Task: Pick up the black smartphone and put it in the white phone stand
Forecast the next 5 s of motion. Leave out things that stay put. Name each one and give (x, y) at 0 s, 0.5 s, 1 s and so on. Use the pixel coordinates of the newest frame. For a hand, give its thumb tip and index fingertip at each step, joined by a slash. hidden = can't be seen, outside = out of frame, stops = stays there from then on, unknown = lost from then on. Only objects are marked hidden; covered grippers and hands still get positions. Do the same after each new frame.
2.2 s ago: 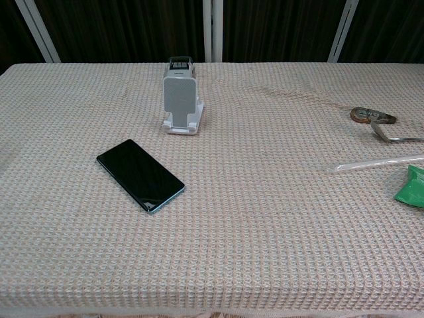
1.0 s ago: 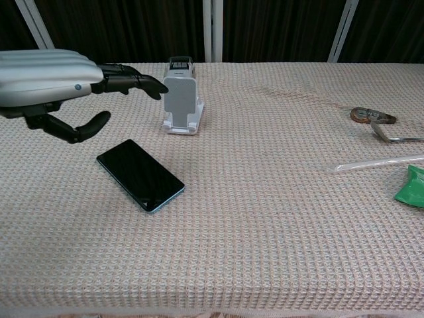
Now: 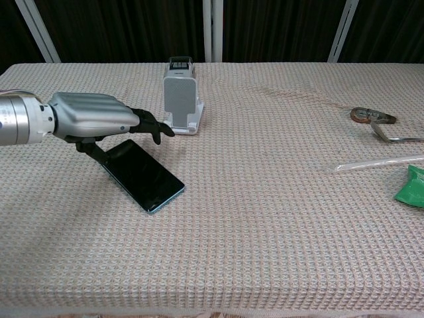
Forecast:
black smartphone: (140, 175) (130, 182) (117, 190) (115, 191) (115, 191) (115, 191) (114, 191) (113, 191) (110, 189) (99, 178) (85, 163)
five-fingered robot hand: (127, 144)/(158, 143) (117, 146)/(131, 158) (98, 160)/(103, 165) (76, 196)/(78, 147) (85, 207)/(95, 149) (103, 211)/(122, 158) (101, 213)/(119, 165) (101, 214)/(115, 173) (91, 209)/(114, 168) (79, 197)/(108, 155) (67, 180)/(101, 137)

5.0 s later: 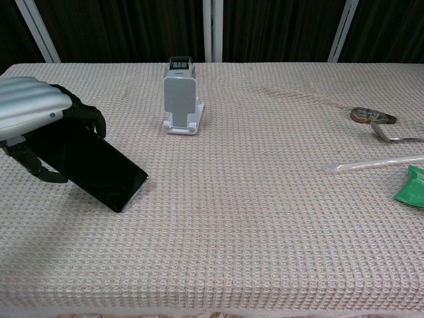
black smartphone: (85, 163) (78, 124) (98, 76) (123, 52) (164, 70) (172, 76) (170, 83) (170, 87) (172, 89) stops
five-fingered robot hand: (67, 180)/(101, 137) (59, 141)/(97, 100) (74, 84)/(118, 53) (97, 50)/(144, 34) (137, 61)/(185, 59) (147, 67)/(196, 64) (146, 75)/(194, 72) (146, 79)/(194, 76) (149, 81)/(197, 77) (151, 82)/(199, 78) (150, 79)/(205, 78)

